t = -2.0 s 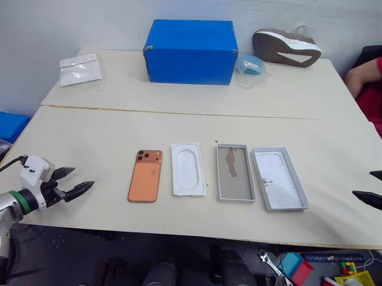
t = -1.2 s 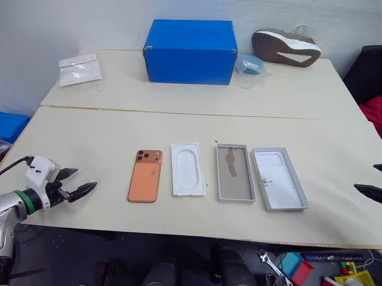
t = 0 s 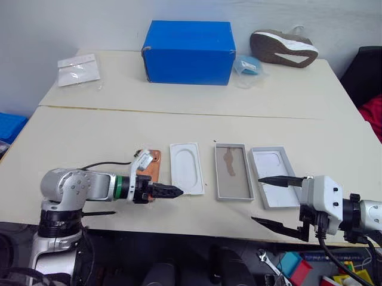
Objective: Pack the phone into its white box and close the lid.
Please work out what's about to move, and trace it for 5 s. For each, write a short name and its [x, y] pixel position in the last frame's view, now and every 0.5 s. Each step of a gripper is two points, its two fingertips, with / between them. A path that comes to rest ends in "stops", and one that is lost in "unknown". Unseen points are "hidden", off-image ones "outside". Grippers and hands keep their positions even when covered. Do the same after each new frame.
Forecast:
white insert tray: [188, 169] [188, 169] [185, 166] [182, 161] [180, 159] [176, 156] [186, 158] [202, 163] [213, 168] [221, 172] [220, 173]
white box base with grey interior: [235, 173] [235, 173] [235, 173] [235, 173] [235, 173] [221, 175] stops
left gripper: [181, 193]/[183, 192] [183, 185]/[186, 184] [177, 181]/[180, 179] [169, 177]/[172, 175] [164, 175]/[166, 174] [160, 173]/[162, 172] [168, 175]/[171, 173] [184, 177]/[187, 176] [196, 180]/[198, 179] [206, 182]/[208, 181] [204, 172]/[211, 171]
right gripper: [258, 180]/[251, 217] [257, 181]/[247, 216] [252, 182]/[244, 214] [246, 183]/[241, 212] [238, 187]/[236, 205] [220, 200]/[219, 206] [213, 199]/[213, 209] [227, 194]/[224, 218] [251, 187]/[243, 217] [268, 182]/[255, 216] [266, 181]/[253, 215]

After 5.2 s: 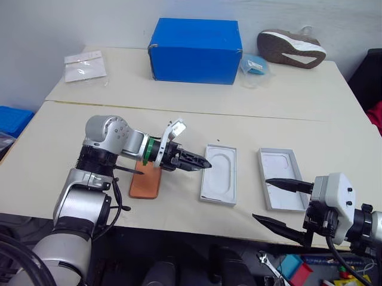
orange phone: [146, 176] [146, 176] [146, 176] [146, 176] [146, 176] [146, 176] [148, 175] [152, 174] [152, 173] [154, 167] [169, 159]
left gripper: [204, 169]/[212, 166] [208, 168]/[210, 169] [202, 165]/[202, 167] [192, 166]/[192, 167] [155, 166]/[156, 166] [124, 170]/[126, 168] [135, 176]/[139, 174] [147, 178]/[154, 175] [152, 183]/[158, 181] [156, 182]/[160, 181] [172, 176]/[175, 175]
right gripper: [265, 181]/[252, 214] [251, 177]/[244, 199] [230, 173]/[230, 175] [222, 165]/[222, 167] [204, 164]/[204, 166] [180, 171]/[180, 173] [166, 180]/[166, 181] [165, 181]/[165, 182] [164, 180]/[164, 182] [171, 168]/[170, 171] [198, 150]/[196, 161]

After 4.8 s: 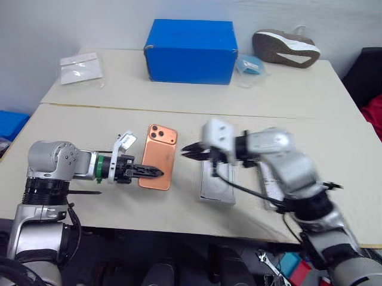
orange phone: [158, 157] [182, 162] [204, 167] [221, 172] [219, 171] [217, 170] [217, 170] [225, 173] stops
left gripper: [161, 175]/[164, 173] [185, 179]/[189, 177] [207, 182]/[211, 181] [226, 184]/[230, 182] [225, 183]/[232, 182] [224, 183]/[233, 183] [219, 182]/[231, 182] [212, 181]/[227, 181] [212, 178]/[222, 179] [214, 176]/[218, 177] [216, 175]/[215, 176]
right gripper: [181, 150]/[181, 154] [216, 155]/[210, 171] [246, 163]/[234, 188] [268, 170]/[252, 202] [266, 169]/[250, 201] [264, 169]/[248, 200] [263, 168]/[247, 199] [261, 168]/[245, 200] [251, 171]/[241, 193] [239, 174]/[235, 184] [232, 181]/[232, 182]

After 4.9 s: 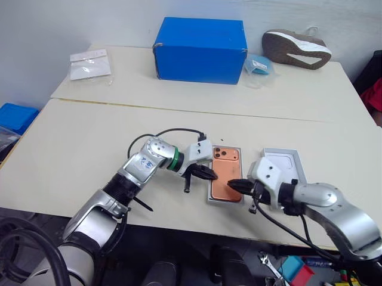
white box lid with phone picture: [282, 179] [282, 179] [282, 179] [282, 179] [272, 169] [215, 144] [188, 151] [190, 162] [196, 162] [203, 162] [210, 164]
left gripper: [218, 177]/[217, 178] [207, 166]/[207, 167] [202, 151]/[202, 171] [198, 145]/[198, 175] [193, 147]/[193, 176] [180, 148]/[182, 175] [174, 147]/[177, 174] [173, 149]/[177, 176] [183, 155]/[185, 172] [193, 162]/[194, 168] [205, 164]/[205, 166]
right gripper: [227, 182]/[227, 184] [249, 176]/[249, 178] [269, 174]/[254, 179] [268, 172]/[255, 176] [257, 165]/[253, 166] [208, 138]/[206, 140] [183, 136]/[180, 137] [186, 148]/[183, 150] [208, 159]/[202, 166] [230, 170]/[220, 182] [250, 174]/[239, 193]

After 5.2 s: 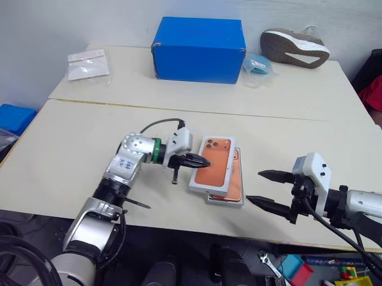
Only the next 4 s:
white box lid with phone picture: [213, 164] [217, 165] [222, 167] [225, 169] [227, 173] [228, 176] stops
left gripper: [211, 163]/[210, 165] [186, 157]/[186, 158] [204, 163]/[203, 165] [205, 170]/[204, 172] [204, 177]/[204, 179] [204, 184]/[203, 185] [209, 174]/[208, 176] [209, 188]/[209, 190] [195, 167]/[195, 176]
right gripper: [258, 173]/[246, 196] [248, 184]/[245, 191] [244, 186]/[244, 187] [245, 189]/[245, 191] [247, 197]/[247, 199] [249, 206]/[249, 207] [240, 197]/[240, 199] [232, 204]/[232, 206] [254, 187]/[251, 194]

